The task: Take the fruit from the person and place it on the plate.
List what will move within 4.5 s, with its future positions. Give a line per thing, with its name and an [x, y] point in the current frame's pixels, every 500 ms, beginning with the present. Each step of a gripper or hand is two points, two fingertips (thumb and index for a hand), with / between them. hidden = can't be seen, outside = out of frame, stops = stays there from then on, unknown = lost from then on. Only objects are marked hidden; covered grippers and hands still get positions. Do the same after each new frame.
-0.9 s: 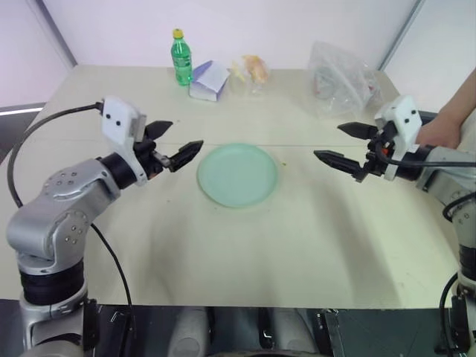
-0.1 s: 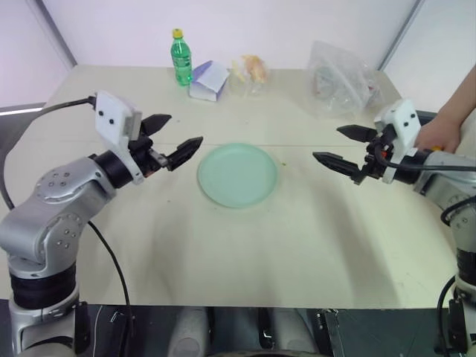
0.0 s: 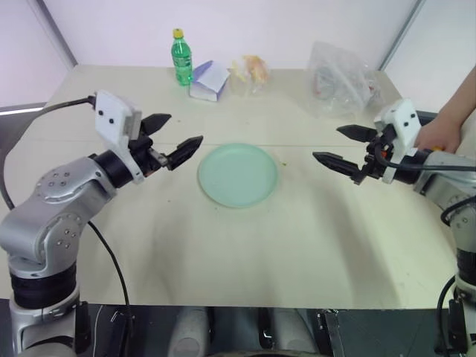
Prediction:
yellow banana: [442, 162] [435, 144] [193, 51] [187, 71] [184, 70] [184, 68] [207, 76] [235, 124] [241, 163] [239, 171]
left gripper: [171, 115]/[203, 136] [173, 115]/[205, 137] [175, 117]/[205, 138] [161, 97]/[193, 107] [177, 82]/[198, 76] [187, 84]/[198, 79] [209, 99]/[217, 95] [235, 142]/[243, 139] [243, 168]/[250, 165] [238, 176]/[252, 167]
right gripper: [336, 129]/[312, 153] [338, 128]/[314, 153] [336, 129]/[312, 155] [320, 105]/[295, 134] [317, 110]/[293, 138] [319, 115]/[294, 143] [320, 116]/[295, 144] [327, 122]/[301, 150] [332, 124]/[304, 151] [332, 123]/[303, 150]
person's hand: [413, 152]/[425, 161] [442, 133]/[419, 135] [197, 41]/[179, 32] [191, 63]/[174, 56] [189, 58]/[170, 55] [189, 52]/[169, 51] [243, 18]/[227, 12] [358, 107]/[359, 110] [410, 155]/[418, 164] [410, 155]/[419, 164]

